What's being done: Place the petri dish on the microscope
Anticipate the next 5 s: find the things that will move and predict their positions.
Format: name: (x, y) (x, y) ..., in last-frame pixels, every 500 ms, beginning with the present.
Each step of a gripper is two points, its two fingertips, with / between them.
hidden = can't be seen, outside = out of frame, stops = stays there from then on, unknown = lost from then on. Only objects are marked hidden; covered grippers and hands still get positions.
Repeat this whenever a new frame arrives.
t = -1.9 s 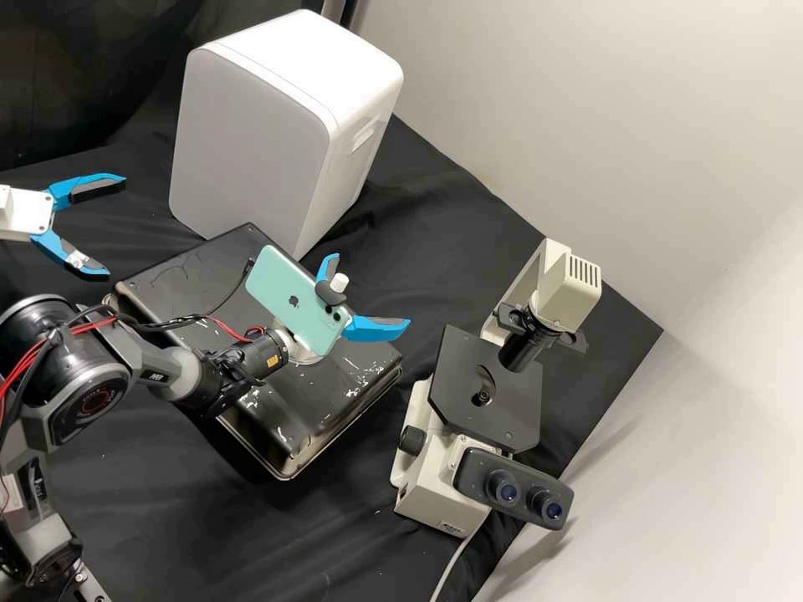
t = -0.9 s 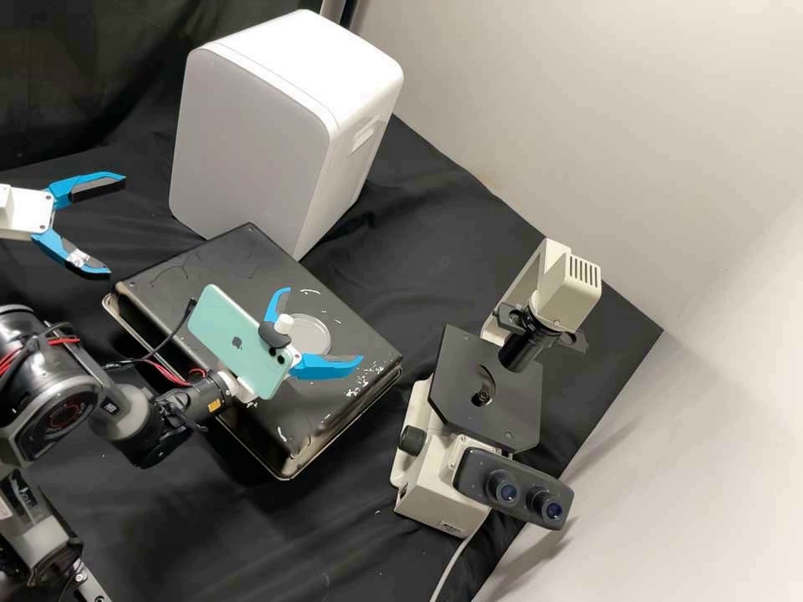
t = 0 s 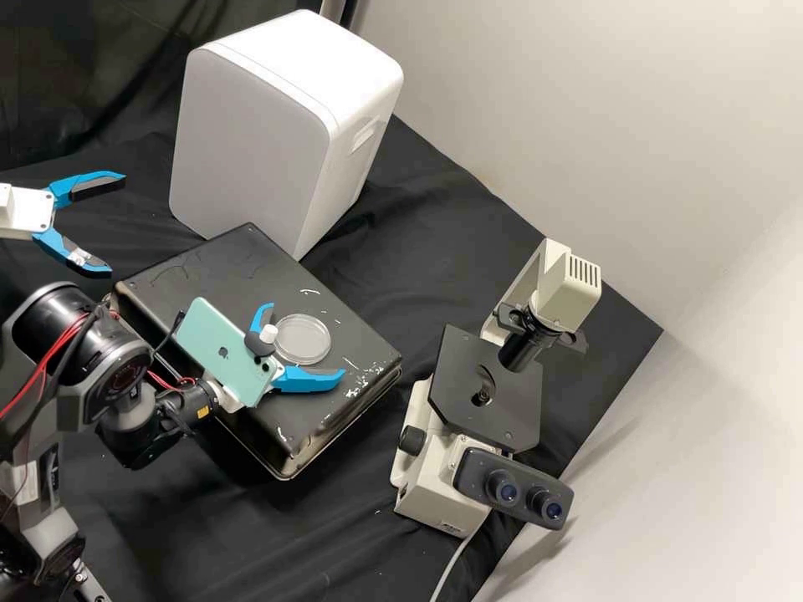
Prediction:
clear petri dish: (302, 339) (305, 338) (307, 337) (311, 338) (315, 342) (320, 351) (329, 358) (341, 361) (355, 362) (388, 360) (416, 363)
right gripper: (274, 304)/(346, 370) (284, 298)/(355, 365) (288, 296)/(357, 363) (295, 299)/(356, 357) (304, 304)/(357, 358) (311, 314)/(362, 369) (323, 319)/(371, 379) (338, 319)/(383, 385) (351, 319)/(397, 387) (385, 318)/(429, 384) (414, 322)/(456, 387)

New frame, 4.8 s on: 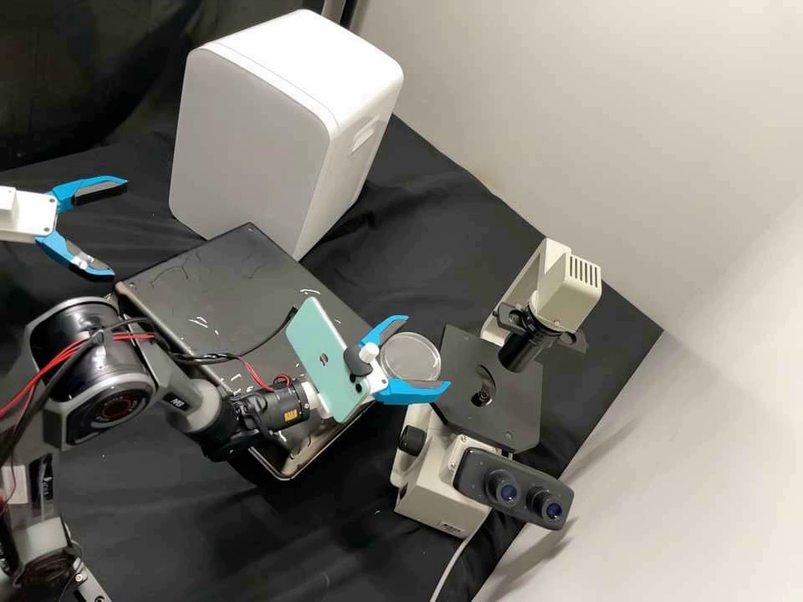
clear petri dish: (410, 359) (428, 372) (443, 380) (450, 372) (458, 368) (459, 371) stops
right gripper: (408, 317)/(450, 383) (428, 331)/(468, 396) (444, 339)/(482, 404) (449, 330)/(489, 393) (455, 327)/(495, 388) (455, 329)/(499, 390) (450, 330)/(497, 397) (443, 331)/(495, 406) (439, 332)/(494, 413) (442, 335)/(497, 417) (445, 336)/(499, 420)

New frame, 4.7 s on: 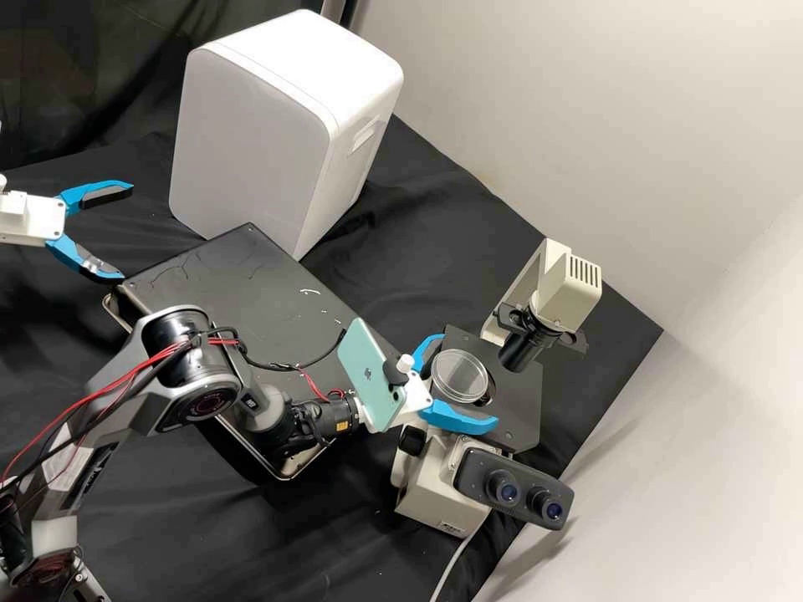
right gripper: (444, 336)/(498, 419) (445, 336)/(499, 421) (449, 335)/(504, 421) (455, 335)/(508, 421) (455, 336)/(508, 420) (443, 331)/(497, 415) (428, 324)/(484, 409) (435, 324)/(488, 407) (442, 324)/(495, 407) (451, 326)/(504, 409) (458, 327)/(515, 408)

